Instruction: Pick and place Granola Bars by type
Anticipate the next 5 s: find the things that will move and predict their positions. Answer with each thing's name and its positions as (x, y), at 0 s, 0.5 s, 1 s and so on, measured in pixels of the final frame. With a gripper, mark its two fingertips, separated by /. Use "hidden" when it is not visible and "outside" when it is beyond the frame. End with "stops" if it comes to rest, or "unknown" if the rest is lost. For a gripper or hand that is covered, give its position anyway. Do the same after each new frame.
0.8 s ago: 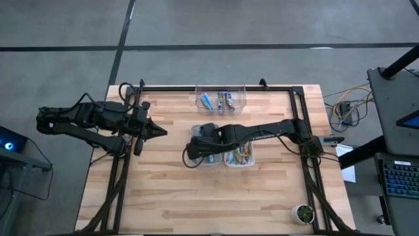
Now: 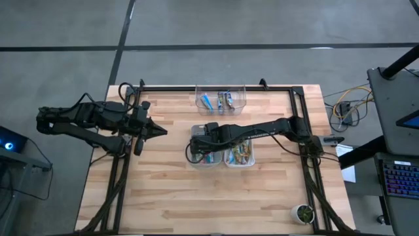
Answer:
robot's left gripper: (167, 132)/(167, 132) (167, 132)/(167, 132) (167, 132)/(167, 132) (170, 134)/(170, 134) (177, 138)/(177, 138) (178, 127)/(178, 127) (178, 127)/(178, 127) (168, 127)/(168, 127) (169, 132)/(169, 132) (168, 139)/(168, 139) (164, 142)/(164, 142)
robot's right gripper: (206, 144)/(208, 143) (204, 146)/(208, 146) (201, 147)/(209, 144) (204, 144)/(205, 144) (214, 138)/(214, 138) (234, 134)/(234, 134) (246, 147)/(246, 147) (260, 139)/(260, 139) (267, 142)/(267, 142) (267, 144)/(267, 144) (267, 145)/(267, 145)

